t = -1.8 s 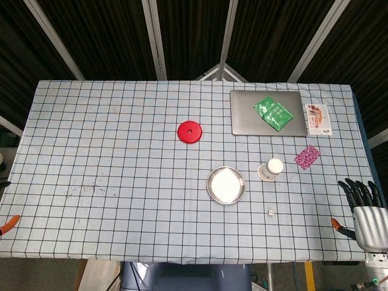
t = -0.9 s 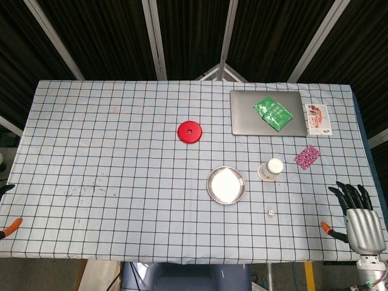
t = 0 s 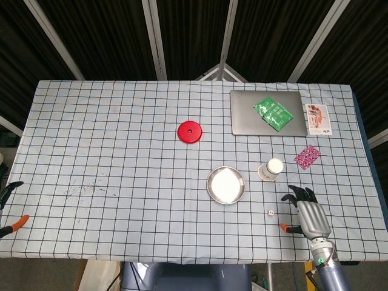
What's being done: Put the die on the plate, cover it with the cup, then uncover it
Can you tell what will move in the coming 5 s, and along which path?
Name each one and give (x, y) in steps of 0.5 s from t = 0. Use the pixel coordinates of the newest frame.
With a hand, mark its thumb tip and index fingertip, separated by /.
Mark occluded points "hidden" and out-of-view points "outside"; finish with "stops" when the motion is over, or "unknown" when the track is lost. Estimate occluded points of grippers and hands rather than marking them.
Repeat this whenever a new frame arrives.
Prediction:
small white die: (271, 213) (271, 213) (271, 213) (271, 212) (272, 212) (272, 212) (272, 211) (265, 195) (251, 182) (233, 179) (225, 184)
right robot hand: (281, 224)/(282, 199) (274, 221)/(276, 204) (271, 220)/(273, 205) (271, 218)/(272, 206) (272, 215)/(272, 206) (272, 216)/(272, 208) (272, 214)/(272, 207) (264, 198)/(265, 191) (251, 186)/(251, 178) (233, 183)/(232, 176) (226, 187)/(224, 180)

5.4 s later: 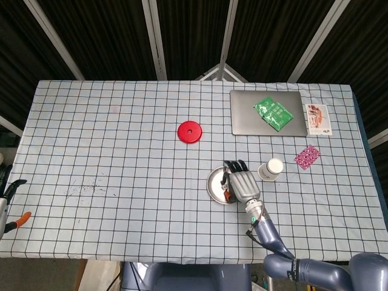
right robot hand: (226, 192)/(222, 183) (230, 194)/(224, 163) (253, 176)/(252, 142) (263, 179)/(260, 151) (268, 180)/(267, 154) (270, 176)/(270, 160) (270, 176)/(271, 163) (270, 178)/(270, 162) (271, 180)/(268, 158) (274, 180)/(271, 161) (275, 179)/(273, 163)

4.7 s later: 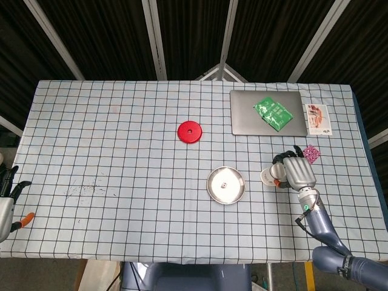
white paper cup: (273, 175) (273, 174) (271, 174) (257, 175) (234, 175) (229, 182) (230, 178) (231, 177) (234, 183) (230, 187) (225, 183)
right robot hand: (275, 179)/(273, 162) (274, 179)/(273, 163) (272, 179)/(271, 163) (258, 180)/(256, 164) (236, 181)/(233, 164) (231, 187)/(227, 170) (231, 185)/(227, 168) (231, 184)/(228, 167) (234, 190)/(230, 173) (230, 194)/(227, 177) (225, 189)/(222, 173)

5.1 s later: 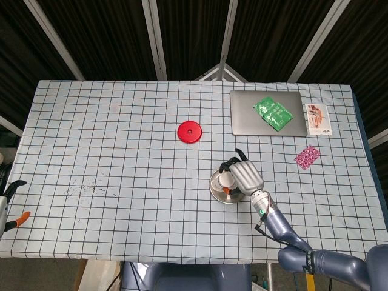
white paper cup: (224, 182) (227, 176) (235, 173) (245, 176) (242, 186) (230, 185) (230, 183) (231, 180) (236, 179) (238, 170) (264, 155)
round metal plate: (229, 185) (230, 181) (235, 179) (242, 179) (243, 182) (238, 184) stops
right robot hand: (224, 188)/(221, 172) (227, 182)/(224, 165) (235, 179)/(233, 163) (245, 182)/(243, 166) (241, 195)/(237, 179) (227, 194)/(224, 177) (226, 192)/(224, 175) (227, 188)/(225, 171) (232, 186)/(231, 170) (233, 178)/(233, 162) (259, 161)/(261, 146)

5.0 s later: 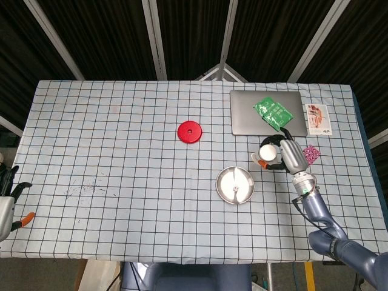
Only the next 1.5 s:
white paper cup: (264, 155) (280, 158) (278, 157) (277, 157)
right robot hand: (259, 161)/(261, 146) (275, 161)/(278, 147) (275, 164)/(279, 144) (277, 167)/(283, 137)

